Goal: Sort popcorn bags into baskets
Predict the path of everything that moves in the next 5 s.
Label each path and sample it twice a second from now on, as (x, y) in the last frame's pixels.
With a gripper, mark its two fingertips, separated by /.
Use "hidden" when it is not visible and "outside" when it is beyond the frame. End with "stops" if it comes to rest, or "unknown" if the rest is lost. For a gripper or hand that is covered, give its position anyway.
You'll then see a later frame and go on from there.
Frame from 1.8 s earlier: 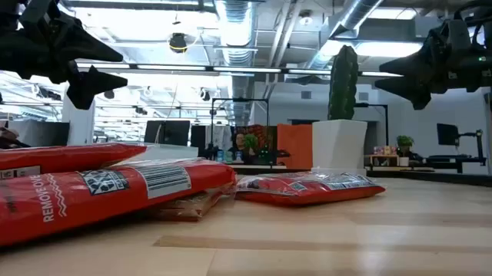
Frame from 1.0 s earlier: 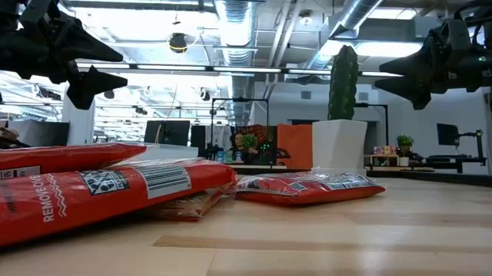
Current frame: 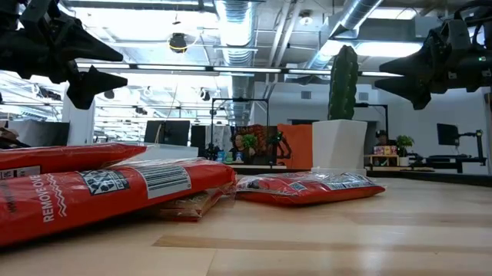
red popcorn bag: hidden hidden hidden hidden hidden hidden (115, 143) (151, 92) (151, 85) (121, 116) (114, 139)
robot's left gripper: (130, 78)/(123, 57) (128, 81)/(126, 52) (128, 37)/(120, 1) (81, 99)/(93, 85) (65, 144)/(91, 128) (68, 169)/(85, 156) (91, 135)/(91, 135) (135, 51)/(135, 51) (129, 56)/(129, 56) (111, 90)/(111, 90) (111, 123)/(111, 123)
robot's right gripper: (381, 71)/(375, 85) (380, 51)/(375, 77) (381, 49)/(375, 77) (379, 61)/(376, 86) (379, 63)/(376, 88) (379, 62)/(376, 88) (379, 66)/(377, 91) stops

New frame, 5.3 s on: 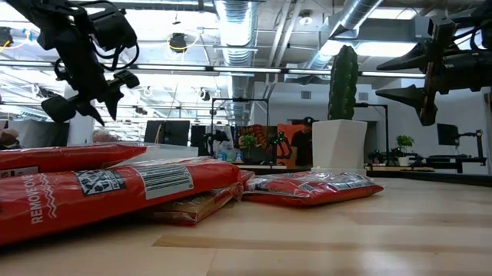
red popcorn bag: hidden hidden hidden hidden hidden hidden hidden hidden hidden (165, 106) (161, 118)
red popcorn bag: (184, 199) (184, 199) (184, 199) (184, 199) (184, 199) (184, 199) (184, 199) (184, 199) (192, 200) (202, 202) (202, 202)
robot's left gripper: (106, 122)/(116, 117) (149, 114)/(166, 97) (96, 122)/(125, 104) (62, 136)/(100, 122) (63, 158)/(104, 146) (61, 186)/(104, 169) (84, 191)/(99, 183) (113, 174)/(113, 174) (145, 126)/(145, 126) (173, 76)/(173, 76) (161, 72)/(161, 72)

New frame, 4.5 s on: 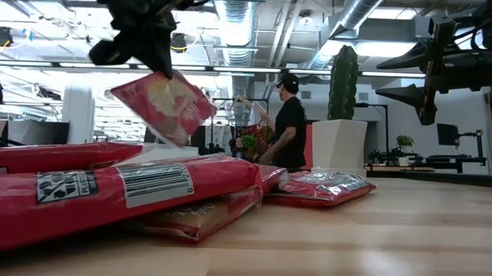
red popcorn bag: (165, 106) (161, 118) (156, 130) (152, 140) hidden hidden hidden hidden hidden hidden hidden
red popcorn bag: (202, 202) (202, 202) (202, 202) (202, 202) (202, 202) (202, 202) (202, 202) (202, 202) (202, 202) (208, 200) (227, 184)
red popcorn bag: (314, 189) (314, 189) (314, 189) (314, 189) (314, 189) (314, 189) (314, 189) (314, 189) (314, 189) (317, 189) (343, 187)
robot's left gripper: (173, 76)/(173, 76) (161, 72)/(161, 72) (151, 101)/(151, 101) (162, 126)/(162, 126) (156, 137)/(159, 135) (167, 109)/(178, 97) (198, 79)/(205, 60) (217, 121)/(217, 97) (222, 147)/(211, 125) (205, 199)/(198, 185) (227, 163)/(227, 163)

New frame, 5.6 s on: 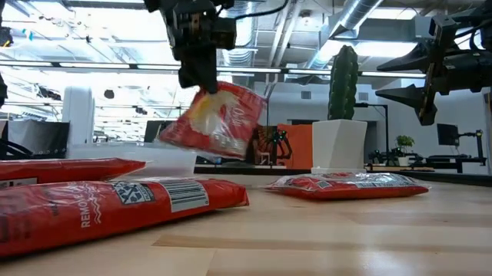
red popcorn bag: (216, 123) (208, 113) (183, 109) (157, 113) (138, 122) (129, 136) (125, 143) hidden hidden hidden hidden
robot's left gripper: (217, 91)/(217, 91) (200, 88)/(200, 88) (181, 86)/(181, 86) (160, 90)/(160, 90) (145, 100)/(145, 100) (138, 119)/(138, 119) (141, 128)/(141, 128) (144, 126)/(138, 127) (204, 106)/(204, 95) (271, 96)/(272, 88) (304, 158)/(315, 151)

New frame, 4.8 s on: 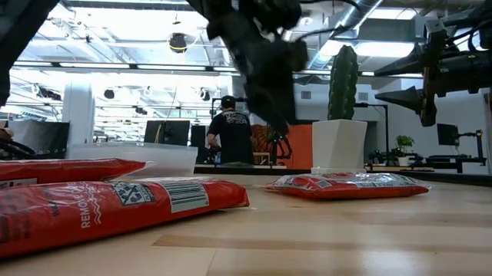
red popcorn bag: (346, 186) (346, 186) (350, 182) (280, 150) (227, 109) (174, 99) (159, 123) (149, 144) hidden hidden hidden
robot's left gripper: (291, 132)/(298, 123) (312, 184)/(328, 181) (307, 201)/(308, 200) (274, 136)/(274, 136) (214, 97)/(214, 97) (168, 86)/(168, 86) (149, 109)/(149, 109) (149, 137)/(149, 137) (143, 143)/(146, 144) (138, 110)/(145, 99) (103, 92)/(107, 86)

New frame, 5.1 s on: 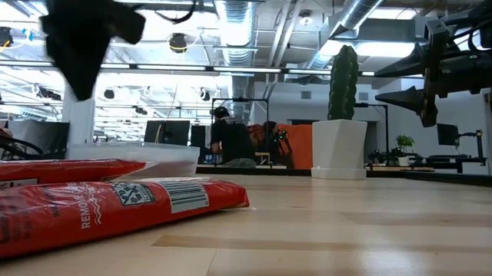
red popcorn bag: hidden hidden hidden hidden (88, 105) (139, 96) (141, 110) (123, 131) (119, 141) hidden hidden
robot's left gripper: (88, 100)/(93, 95) (44, 149)/(46, 144) outside (12, 187)/(12, 187) (115, 123)/(115, 123) (172, 88)/(172, 88) (153, 105)/(153, 105) (133, 128)/(133, 128) (130, 137)/(131, 137) (126, 136)/(136, 135) (156, 93)/(164, 76)

